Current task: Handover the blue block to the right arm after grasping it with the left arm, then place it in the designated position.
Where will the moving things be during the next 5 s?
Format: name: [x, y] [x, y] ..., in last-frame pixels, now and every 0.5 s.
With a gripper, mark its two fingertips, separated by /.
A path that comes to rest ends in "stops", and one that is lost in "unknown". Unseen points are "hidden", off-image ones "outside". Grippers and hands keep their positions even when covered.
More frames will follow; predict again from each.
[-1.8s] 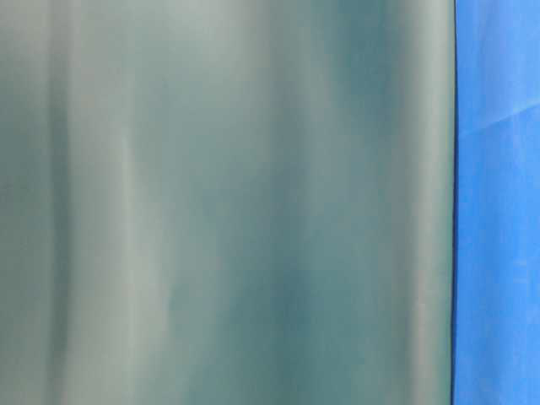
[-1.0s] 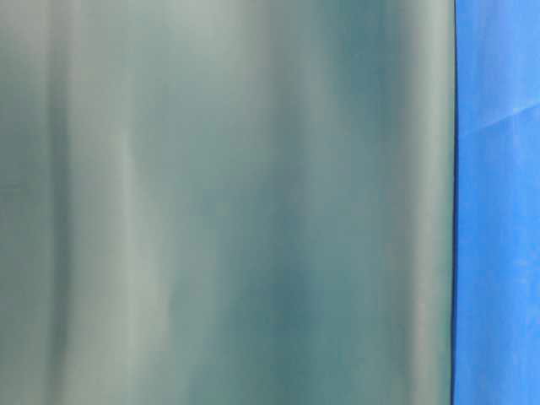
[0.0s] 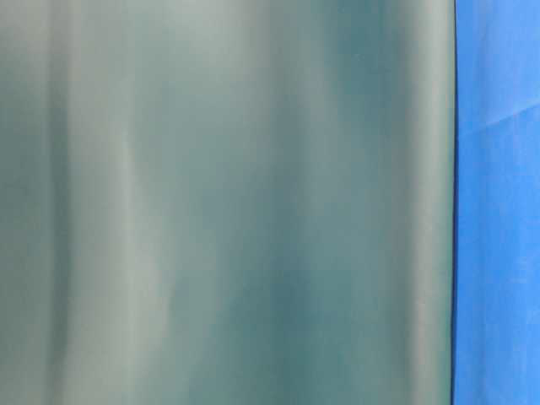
robot's left gripper: outside [170, 375]/outside [162, 227]/[128, 234] [194, 185]/[164, 179] [281, 196]/[271, 188] [295, 198]/[289, 192] [295, 199]/[290, 193] [295, 198]/[290, 192] [328, 192]/[333, 184] [481, 181]/[532, 170] outside

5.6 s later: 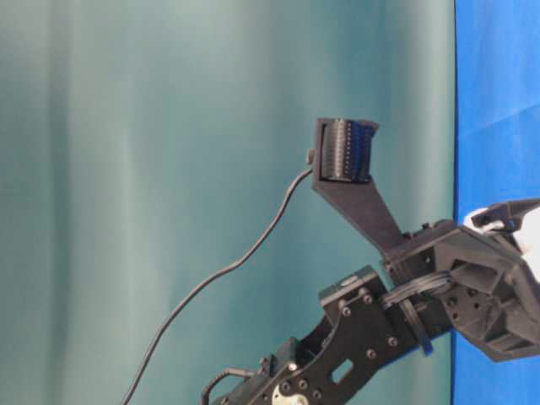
blue block: hidden hidden hidden [368, 226] [330, 235] [307, 240] [307, 240] [282, 242] [228, 259] [181, 287] [177, 296]
robot's left gripper: outside outside [476, 200]/[503, 199] [315, 222]/[317, 225] [301, 225]/[300, 228] [301, 225]/[300, 228] [301, 226]/[301, 229] [292, 221]/[290, 224] [213, 244]/[198, 252] [177, 278]/[156, 293] [173, 283]/[152, 298]

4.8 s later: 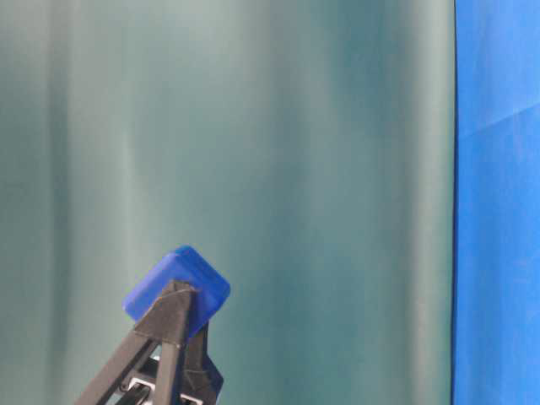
robot's right gripper: outside outside outside outside outside outside outside outside [163, 102]/[49, 133] [154, 249]/[40, 270] [161, 293]/[53, 312]

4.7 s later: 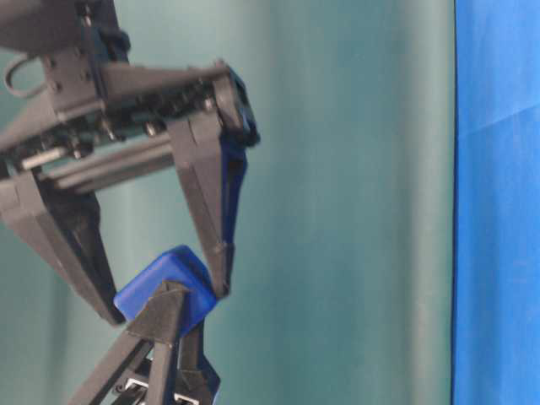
blue block: [170, 295] [171, 295] [173, 294] [173, 293] [170, 268] [153, 167] [136, 66] [133, 49] [133, 48] [132, 46] [135, 43]
robot's left gripper: [168, 283]/[146, 298] [170, 283]/[147, 298] [171, 283]/[148, 298] [173, 279]/[132, 302] [171, 278]/[126, 304] [170, 290]/[124, 320] stops
robot's right gripper: [160, 286]/[47, 306] [162, 290]/[103, 303] [166, 289]/[108, 302] [164, 287]/[107, 300] [155, 277]/[99, 290] [126, 150]/[68, 167] [131, 48]/[78, 72] [126, 46]/[78, 72] [93, 41]/[94, 70] [82, 41]/[110, 64] [86, 40]/[113, 63]

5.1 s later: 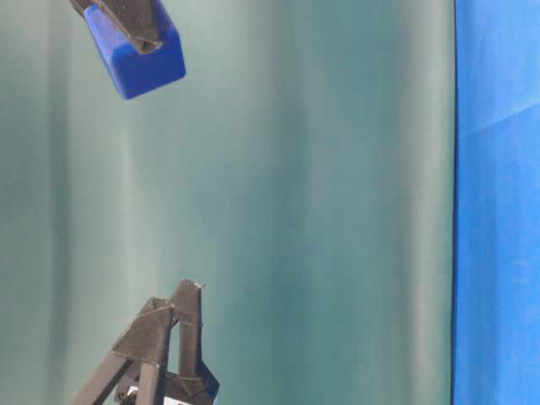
blue block: [135, 43] [135, 43] [148, 38] [215, 8] [231, 1] [231, 1] [331, 57] [460, 129] hidden hidden hidden
robot's right gripper: [86, 39]/[112, 63] [86, 39]/[113, 62] [99, 39]/[124, 60] outside/[210, 17] outside/[211, 15] outside/[211, 15] [248, 44]/[258, 61] [415, 162]/[409, 167] outside/[531, 238] outside outside

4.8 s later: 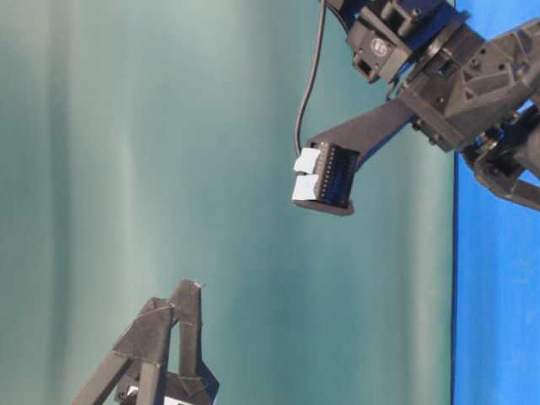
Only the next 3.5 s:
robot's right gripper: outside outside [529, 282]/[509, 258] [292, 199]/[314, 191] [147, 101]/[193, 110] [142, 83]/[188, 98] [94, 28]/[153, 66] [99, 29]/[155, 67]

